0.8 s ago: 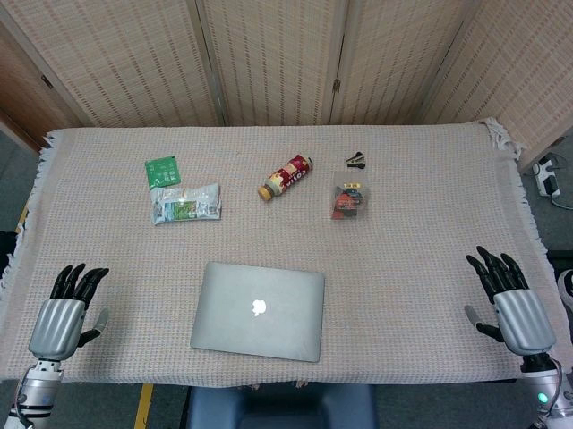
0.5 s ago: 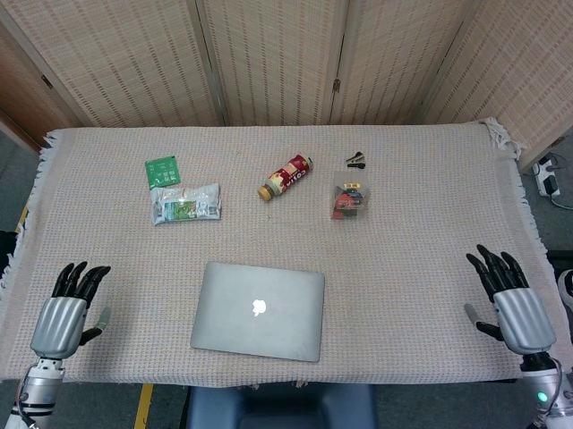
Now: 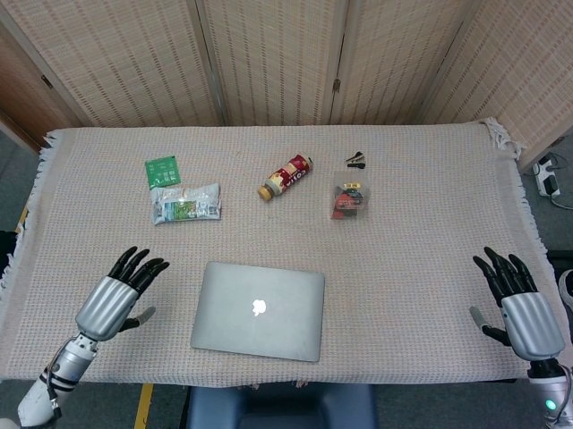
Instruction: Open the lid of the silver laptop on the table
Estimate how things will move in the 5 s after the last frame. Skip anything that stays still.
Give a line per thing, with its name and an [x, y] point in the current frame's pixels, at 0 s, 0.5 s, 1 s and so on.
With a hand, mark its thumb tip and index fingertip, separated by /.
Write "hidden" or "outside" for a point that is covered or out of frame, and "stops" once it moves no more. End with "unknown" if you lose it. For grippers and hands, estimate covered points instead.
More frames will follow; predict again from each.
silver laptop: [259, 312] [259, 312] [259, 312] [259, 312] [259, 311] [261, 305] [263, 294] [266, 284] [269, 279] [269, 276] [269, 273]
left robot hand: [153, 308]/[168, 264] [201, 334]/[253, 296] [227, 347]/[275, 315] [249, 357]/[293, 329] [251, 355]/[295, 324] [251, 349]/[291, 320] [257, 334]/[289, 311] [263, 305]/[290, 281] [268, 290]/[294, 263] [268, 286]/[293, 259] [268, 282]/[292, 256]
right robot hand: [472, 307]/[474, 257] [474, 310]/[476, 260] [475, 311]/[477, 261] [476, 312]/[478, 261] [477, 313]/[480, 262] [476, 313]/[480, 262] [469, 317]/[471, 266] [443, 336]/[436, 287] [399, 349]/[374, 315] [347, 337]/[317, 314] [326, 331]/[296, 311]

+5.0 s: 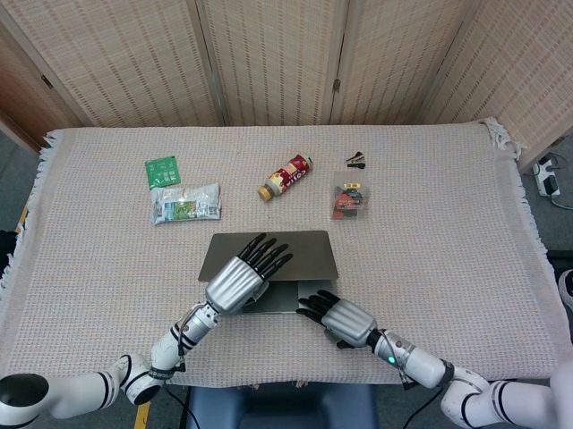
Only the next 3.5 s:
silver laptop: [269, 273] [267, 267] [268, 265] [268, 254] [267, 243] stops
left robot hand: [268, 282]/[292, 256] [262, 267]/[285, 238] [247, 244]/[266, 201] [233, 217]/[243, 171] [220, 193]/[221, 145] [211, 182]/[207, 135] [208, 188]/[205, 140] [164, 218]/[163, 169]
right robot hand: [326, 331]/[296, 311] [322, 328]/[295, 309] [321, 326]/[293, 307] [320, 325]/[292, 305] [319, 323]/[292, 304] [319, 321]/[292, 302] [322, 323]/[295, 303] [366, 302]/[339, 274]

